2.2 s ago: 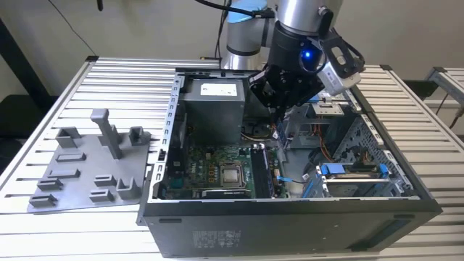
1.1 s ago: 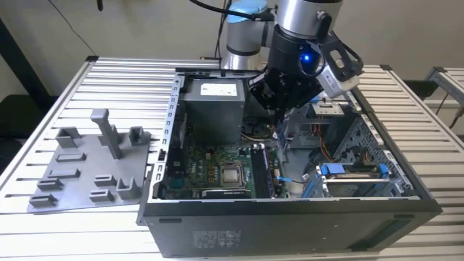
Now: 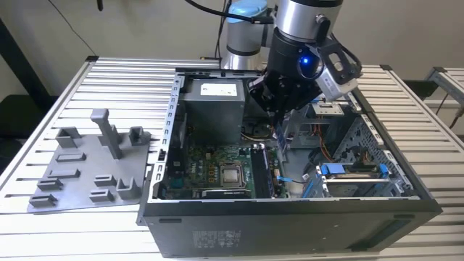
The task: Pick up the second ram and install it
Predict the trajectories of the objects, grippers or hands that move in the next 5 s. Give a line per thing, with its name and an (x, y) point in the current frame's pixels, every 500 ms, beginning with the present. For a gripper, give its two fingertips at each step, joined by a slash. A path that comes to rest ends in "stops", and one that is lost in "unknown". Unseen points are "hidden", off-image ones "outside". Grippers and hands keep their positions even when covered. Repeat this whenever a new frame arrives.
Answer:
RAM stick: (281, 137) (280, 139) (278, 141) (277, 143) (276, 145) (275, 146) (275, 146) (273, 146) (272, 147) stops
gripper: (276, 123)/(274, 123) (276, 124)/(274, 124) (276, 126)/(273, 126) (275, 129)/(273, 128) (274, 130)/(272, 130) (274, 131)/(272, 131) (274, 131)/(272, 131) (272, 131)/(270, 131) (270, 132)/(268, 132) stops

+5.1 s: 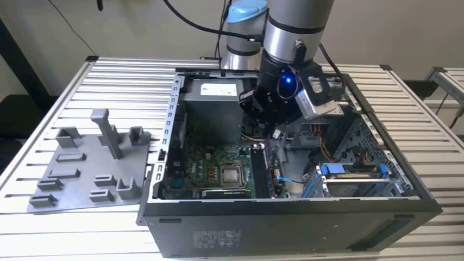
RAM stick: (269, 149) (268, 151) (266, 153) (264, 155) (264, 156) (263, 156) (262, 157) (262, 159) stops
gripper: (268, 134)/(266, 134) (267, 136)/(265, 136) (264, 138)/(262, 138) (262, 140)/(260, 140) (262, 141)/(260, 141) (261, 141)/(259, 141) (259, 143)/(257, 143) stops

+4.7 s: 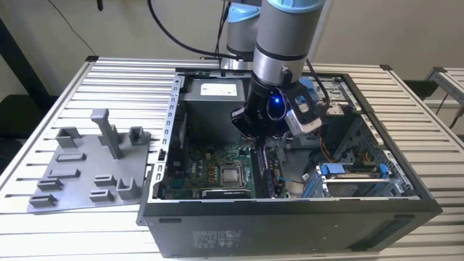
RAM stick: (262, 161) (263, 161) (264, 162) (264, 162) (264, 162) (264, 162) (264, 163) (263, 164) (263, 167) (263, 169) (263, 172)
gripper: (260, 146)/(258, 146) (260, 147)/(258, 147) (261, 147)/(259, 147) (261, 147)/(259, 147) (261, 148)/(259, 148) (261, 148)/(259, 148) (261, 148)/(259, 148) (261, 149)/(259, 149) (260, 151)/(258, 151) (260, 155)/(258, 155) (260, 159)/(258, 159)

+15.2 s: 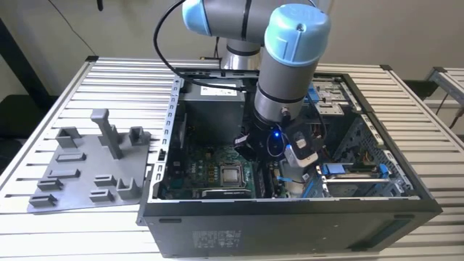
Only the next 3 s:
gripper: (261, 168)/(259, 168) (263, 168)/(257, 168) (264, 162)/(259, 162) (265, 159)/(259, 159) stops

